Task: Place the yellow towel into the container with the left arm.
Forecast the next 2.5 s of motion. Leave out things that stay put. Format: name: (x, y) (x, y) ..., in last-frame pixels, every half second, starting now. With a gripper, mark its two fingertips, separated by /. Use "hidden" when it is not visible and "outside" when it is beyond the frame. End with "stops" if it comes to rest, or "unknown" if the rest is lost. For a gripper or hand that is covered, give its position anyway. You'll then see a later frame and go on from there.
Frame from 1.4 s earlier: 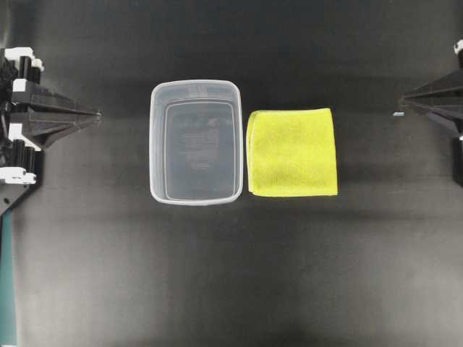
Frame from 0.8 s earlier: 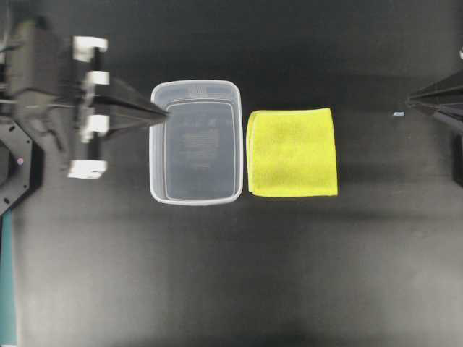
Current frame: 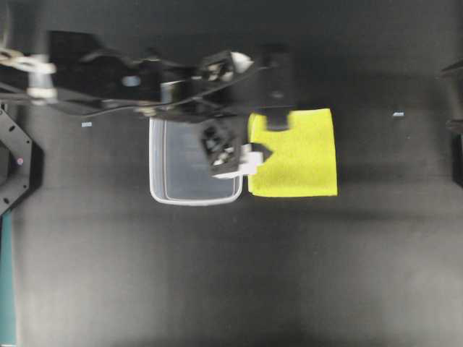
yellow towel: (292, 153) (293, 154) (293, 155) (294, 149) (257, 133) (213, 134)
left gripper: (284, 99)/(273, 153) (288, 119)/(281, 154) (291, 138)/(288, 156) (294, 141)/(293, 148) (256, 122)/(254, 129) (210, 122)/(208, 129)

